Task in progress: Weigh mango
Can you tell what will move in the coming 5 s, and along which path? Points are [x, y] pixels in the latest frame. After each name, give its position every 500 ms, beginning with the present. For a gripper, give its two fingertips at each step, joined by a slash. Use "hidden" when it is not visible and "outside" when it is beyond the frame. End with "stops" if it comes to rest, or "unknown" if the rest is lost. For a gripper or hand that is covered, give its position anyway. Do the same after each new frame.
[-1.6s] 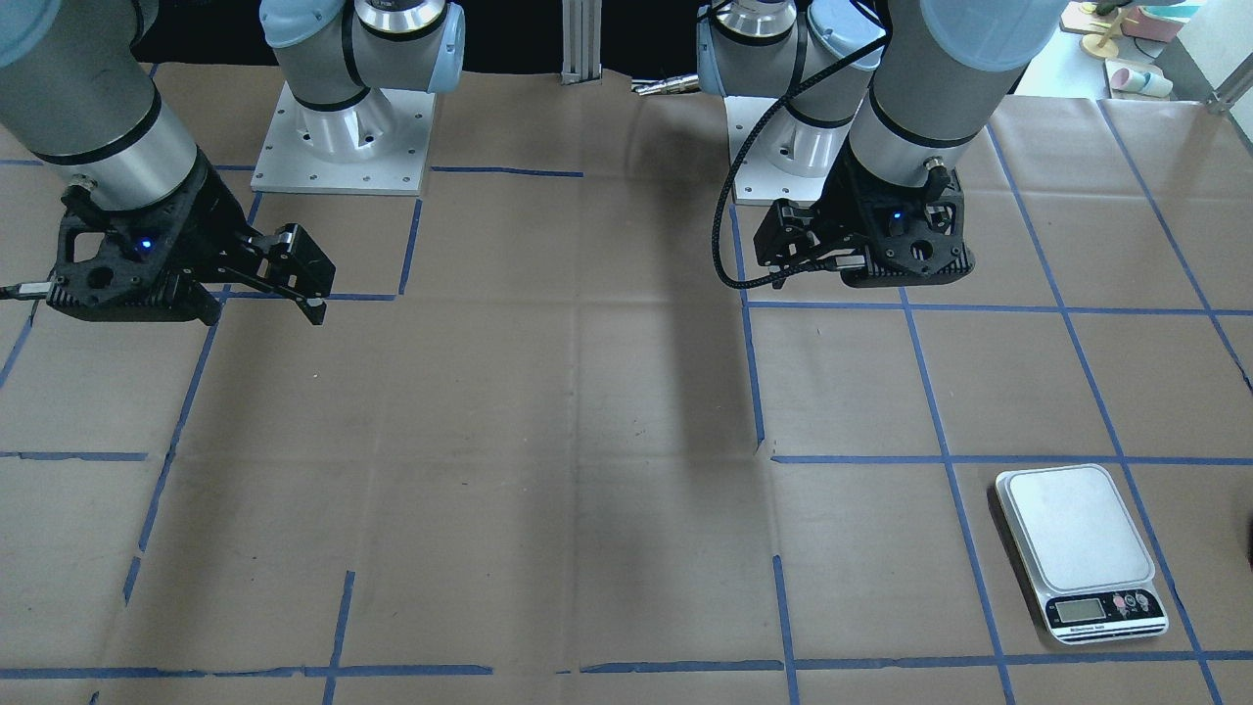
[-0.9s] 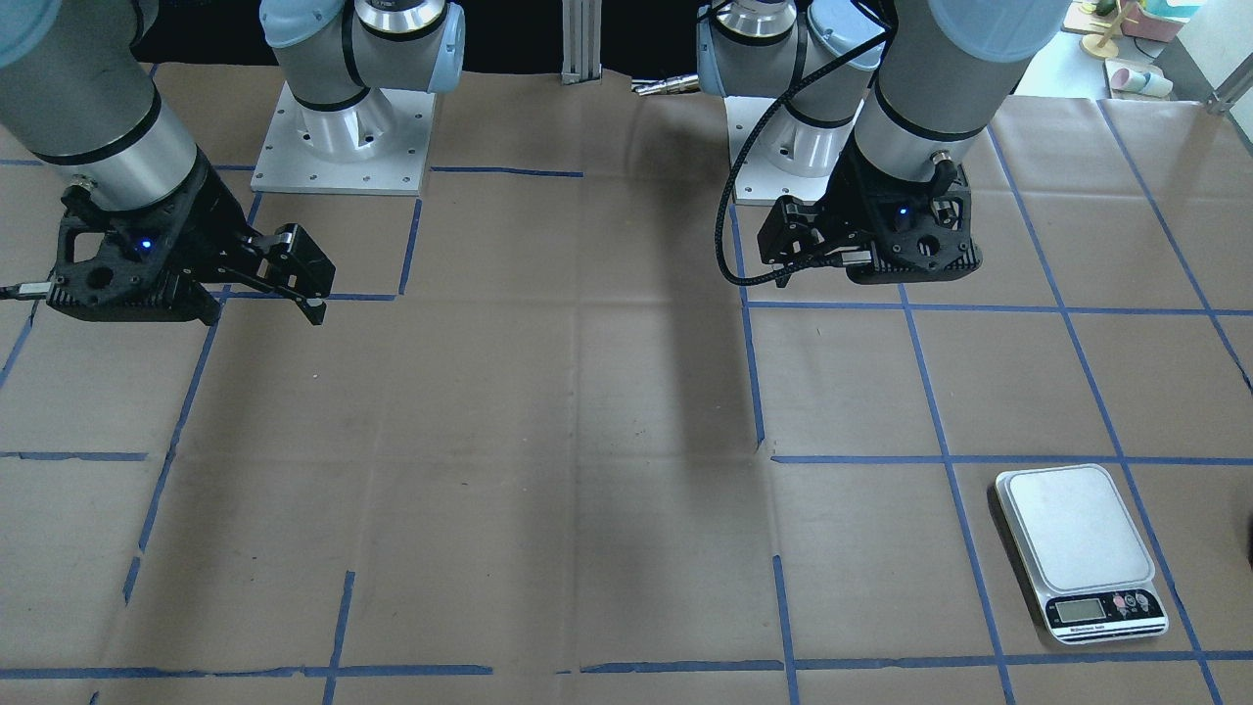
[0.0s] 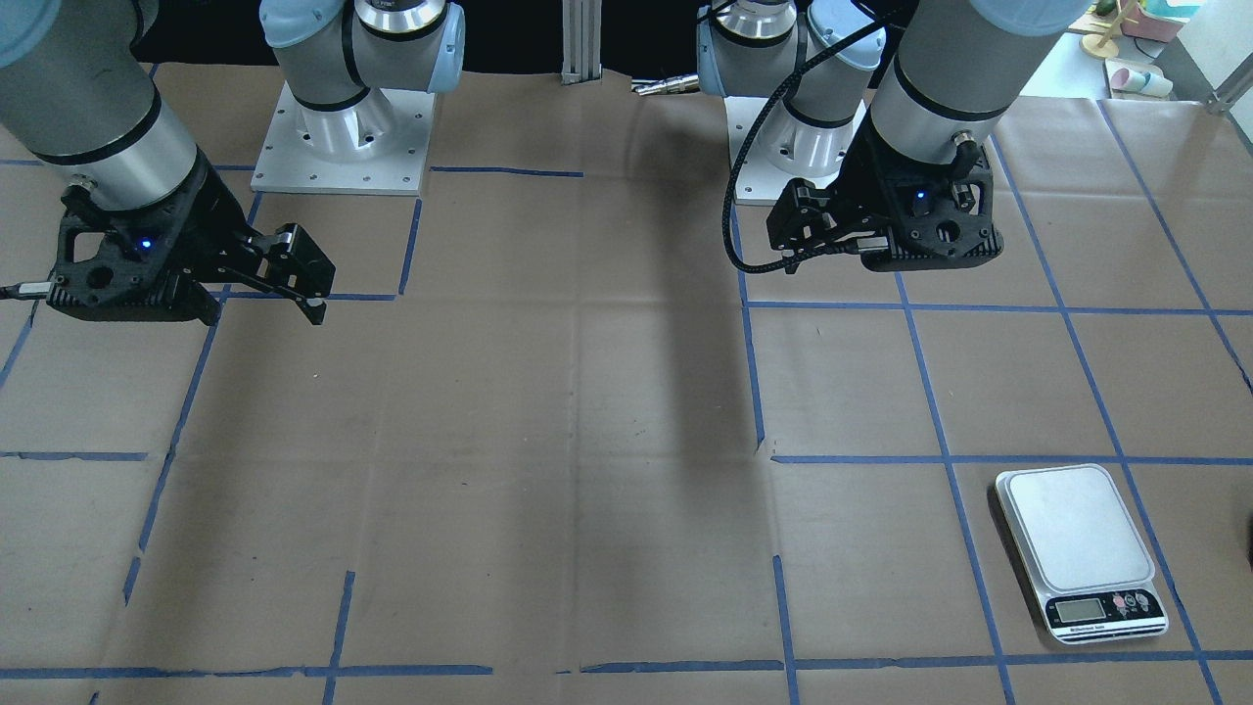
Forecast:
robot's left gripper: [884, 264]/[792, 268] [923, 294]/[830, 298] [1066, 367]/[974, 371] [1211, 420]/[1124, 429] outside/[1185, 474] outside/[1221, 478] outside outside outside outside outside

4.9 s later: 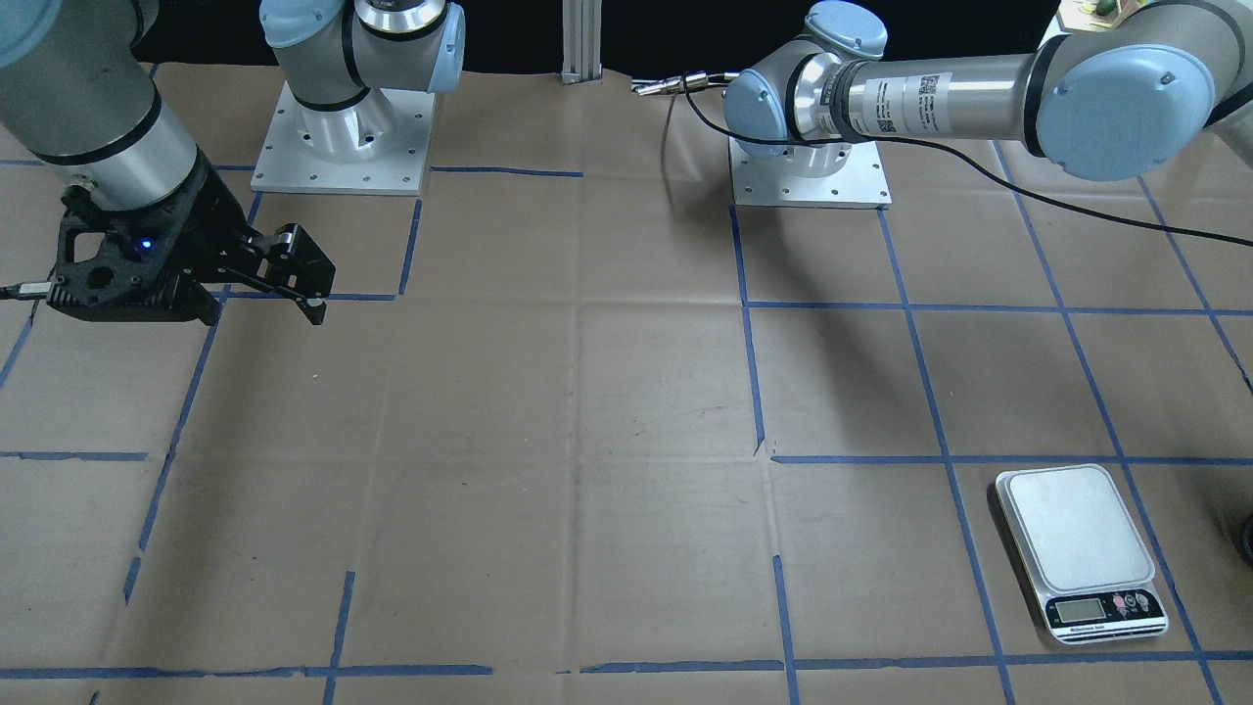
red-yellow mango: hidden hidden hidden hidden hidden hidden [1216, 554] [1175, 549] [1125, 542] [1110, 540] [1108, 539]
robot's left gripper: outside outside outside/[1249, 540] outside outside outside [1247, 553]/[1193, 558] [1145, 539]/[1095, 545] [1124, 534]/[1075, 540] [1143, 521]/[1073, 530] [1186, 460]/[1104, 469]

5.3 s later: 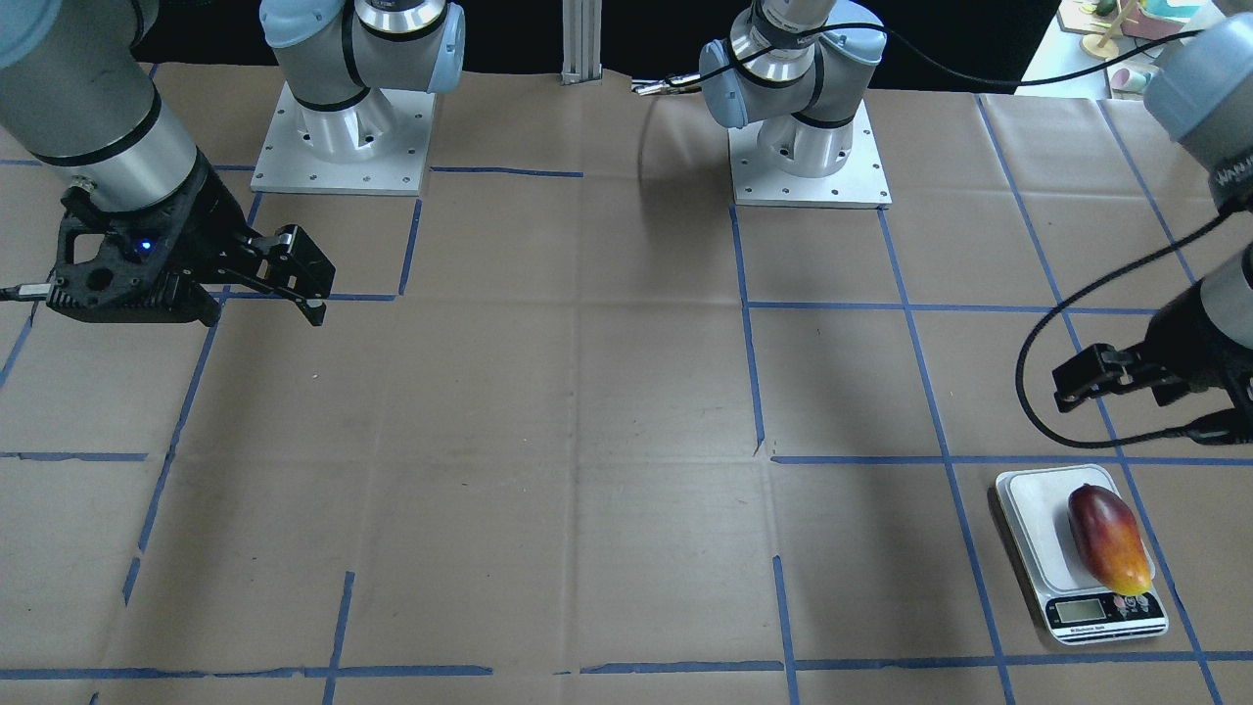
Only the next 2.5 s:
robot's left gripper: [1150, 399]/[1060, 404] [1019, 321]/[927, 327] [905, 298]/[813, 300] [856, 253]/[768, 253] stops

